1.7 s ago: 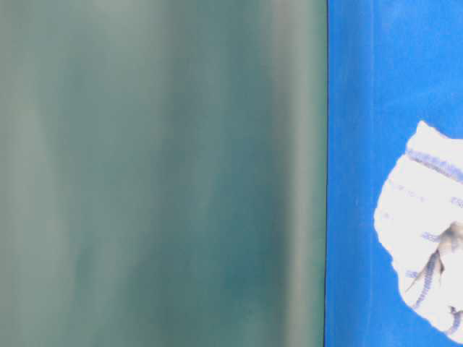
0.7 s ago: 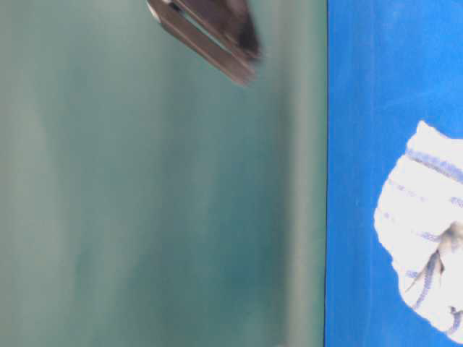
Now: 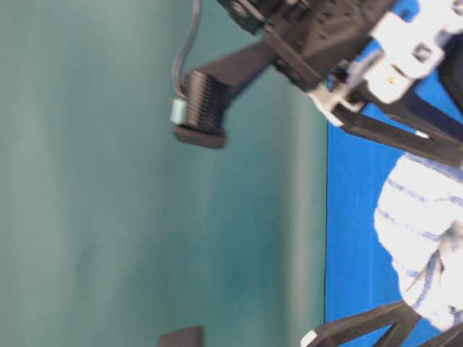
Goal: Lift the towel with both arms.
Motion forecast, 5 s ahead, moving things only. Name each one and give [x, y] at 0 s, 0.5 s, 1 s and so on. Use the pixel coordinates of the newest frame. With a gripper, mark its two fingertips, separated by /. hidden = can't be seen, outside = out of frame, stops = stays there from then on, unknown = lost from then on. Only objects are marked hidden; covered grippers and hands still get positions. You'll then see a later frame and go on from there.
white towel with blue stripes: [428, 228] [424, 238] [386, 245] [207, 235] [86, 207] [219, 209] [352, 212] [434, 213] stops
right gripper: [462, 162]/[462, 140] [456, 168]/[462, 158] [408, 168]/[418, 168] [191, 139]/[197, 135] [10, 97]/[15, 93] [50, 99]/[56, 94] [90, 101]/[97, 95] [190, 117]/[202, 107] [376, 149]/[390, 138] [458, 181]/[462, 170] [462, 185]/[462, 176]
left gripper: [420, 305]/[462, 320] [422, 301]/[448, 308] [375, 299]/[386, 299] [176, 305]/[182, 304] outside outside outside [187, 284]/[204, 305] [376, 306]/[397, 343] [447, 294]/[462, 318] [452, 302]/[462, 310]

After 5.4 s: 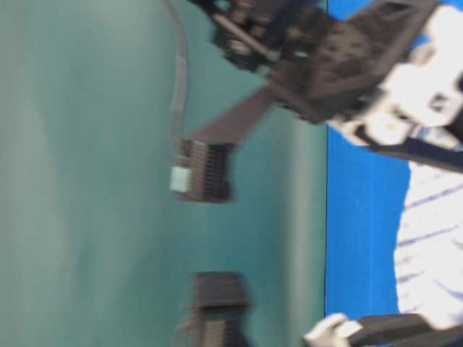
white towel with blue stripes: [435, 211] [308, 206] [118, 173] [64, 153] [151, 150] [348, 153] [420, 153] stops
right gripper: [462, 170]/[462, 166] [231, 149]/[237, 145] [79, 119]/[85, 115] outside outside [29, 82]/[43, 78] [132, 84]/[149, 80] [304, 88]/[327, 82] [436, 85]/[462, 81] [447, 91]/[462, 88] [461, 101]/[462, 98]
left gripper: [457, 326]/[462, 324] [210, 295]/[218, 294] [74, 252]/[81, 254] outside outside [36, 210]/[22, 295] [137, 209]/[140, 264] [306, 206]/[337, 211] [428, 197]/[462, 207] [451, 193]/[462, 207] [461, 189]/[462, 188]

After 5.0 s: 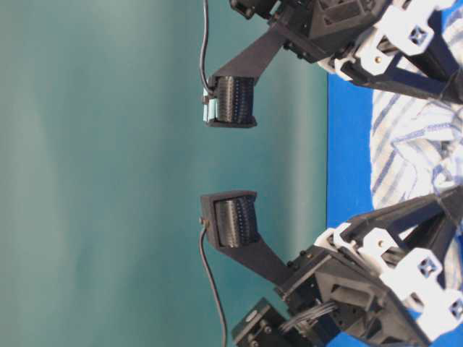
white towel with blue stripes: [420, 150] [351, 173] [212, 181] [85, 191] [80, 192] [215, 183] [424, 170] [424, 170] [424, 170] [424, 171] [423, 175]
right gripper: [462, 101]/[462, 98] [303, 108]/[310, 104] [174, 115]/[181, 111] outside outside outside outside [203, 122]/[218, 117] [382, 114]/[411, 116] [441, 120]/[462, 121] [451, 127]/[459, 127]
left gripper: [462, 189]/[462, 188] [291, 217]/[299, 220] [173, 236]/[180, 239] outside outside outside outside [217, 254]/[236, 262] [397, 255]/[438, 272] [443, 246]/[462, 266] [452, 243]/[461, 259]

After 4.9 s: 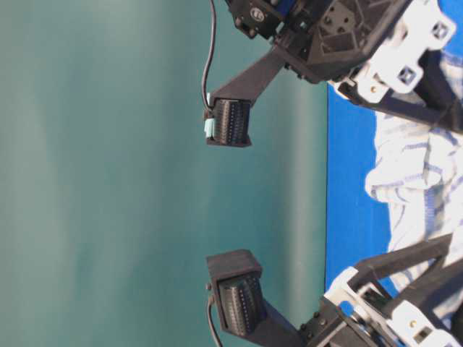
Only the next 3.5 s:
white towel with blue stripes: [423, 173] [421, 181] [323, 195] [219, 224] [157, 228] [138, 235] [148, 231] [329, 231]
right gripper: [454, 127]/[462, 128] [436, 125]/[443, 122] [243, 124]/[249, 119] [63, 117]/[69, 114] outside outside outside outside
left gripper: [454, 238]/[462, 257] [441, 265]/[451, 267] [249, 252]/[257, 253] [42, 259]/[49, 262] outside outside outside outside

